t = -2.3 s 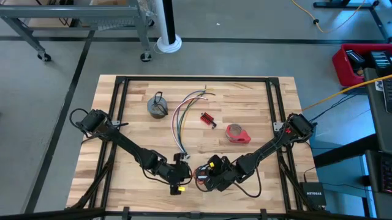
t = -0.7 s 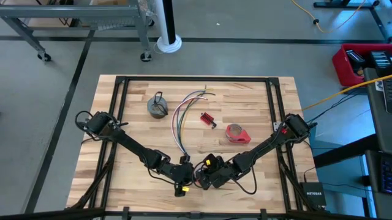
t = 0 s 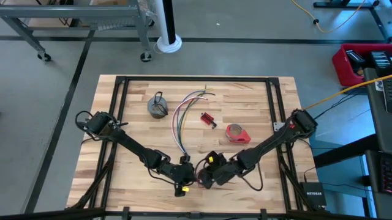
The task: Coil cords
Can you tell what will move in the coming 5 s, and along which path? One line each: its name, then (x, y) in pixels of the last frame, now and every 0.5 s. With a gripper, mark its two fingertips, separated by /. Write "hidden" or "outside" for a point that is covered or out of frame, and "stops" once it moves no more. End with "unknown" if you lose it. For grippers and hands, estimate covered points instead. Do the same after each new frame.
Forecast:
black round puck with red cord: (203, 177) (203, 178) (203, 178) (204, 179) (205, 182) (204, 186) stops
robot's right gripper: (200, 171)/(200, 171) (198, 180)/(198, 180) (197, 184)/(199, 181) (201, 183)/(204, 182) (201, 181)/(204, 180) (199, 185)/(201, 183) stops

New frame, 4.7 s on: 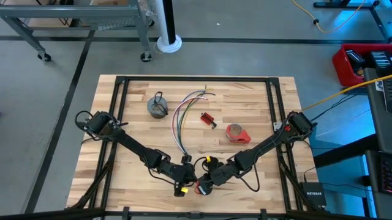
robot's left gripper: (197, 181)/(197, 181) (197, 181)/(197, 181) (196, 181)/(196, 181) (197, 181)/(197, 181) (196, 181)/(196, 181) (194, 175)/(193, 177) (193, 170)/(192, 176) (193, 170)/(192, 176) (197, 162)/(196, 167) (196, 169)/(193, 174) (199, 175)/(195, 180)

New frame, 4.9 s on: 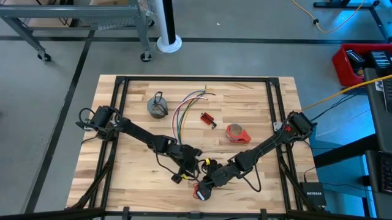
robot's left gripper: (200, 173)/(197, 178) (191, 178)/(187, 183) (189, 180)/(185, 185) (194, 180)/(190, 185) (192, 185)/(188, 189) (196, 186)/(192, 191) (195, 187)/(195, 188) (195, 185)/(195, 185) (194, 184)/(194, 184) (195, 183)/(195, 183) (199, 179)/(199, 179)
robot's right gripper: (198, 186)/(198, 186) (197, 187)/(197, 187) (197, 187)/(197, 187) (197, 187)/(197, 186) (197, 186)/(197, 186) (197, 186)/(197, 186) (197, 186)/(197, 186) (197, 186)/(197, 186) (203, 192)/(203, 192) (203, 192)/(204, 192) (203, 183)/(203, 183)

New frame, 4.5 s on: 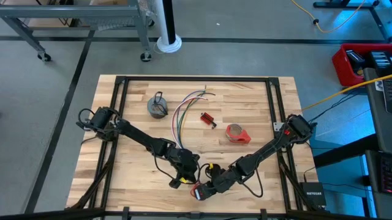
black round puck with red cord: (199, 192) (200, 190) (201, 188) (202, 186) (203, 185) (203, 183) (203, 183) (205, 185) stops
robot's left gripper: (195, 183)/(195, 183) (199, 179)/(199, 179) (194, 179)/(194, 179) (192, 187)/(191, 187) (194, 189)/(193, 190) (198, 183)/(197, 185) (198, 182)/(197, 184) (199, 182)/(197, 184) (198, 181)/(197, 183) (199, 175)/(198, 177) (191, 170)/(190, 172)
robot's right gripper: (203, 192)/(204, 192) (203, 183)/(203, 183) (205, 182)/(206, 182) (204, 181)/(205, 181) (203, 178)/(203, 178) (202, 175)/(202, 175) (200, 172)/(200, 172) (199, 172)/(200, 172) (199, 173)/(200, 173) (203, 172)/(203, 172) (216, 178)/(217, 177)

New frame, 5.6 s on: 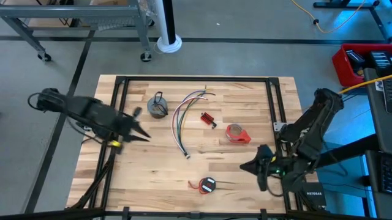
robot's left gripper: (156, 139)/(154, 142) (126, 129)/(125, 132) (126, 134)/(125, 136) (139, 142)/(138, 145) (146, 136)/(146, 139) (150, 128)/(150, 130) (152, 125)/(152, 127) (152, 126)/(152, 128) (152, 126)/(152, 128) (152, 122)/(152, 124) (151, 111)/(151, 113)
robot's right gripper: (239, 167)/(239, 167) (250, 155)/(250, 155) (263, 158)/(263, 158) (260, 160)/(260, 159) (243, 163)/(243, 162) (226, 161)/(226, 161) (225, 145)/(225, 145) (246, 135)/(246, 135) (245, 130)/(245, 130) (242, 130)/(242, 130) (242, 120)/(242, 120)

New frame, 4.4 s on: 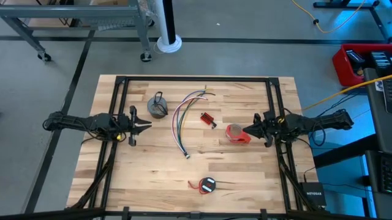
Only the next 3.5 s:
robot's left gripper: (152, 124)/(152, 126) (151, 112)/(152, 114) stops
robot's right gripper: (243, 130)/(242, 130) (242, 121)/(242, 121) (241, 124)/(241, 124) stops

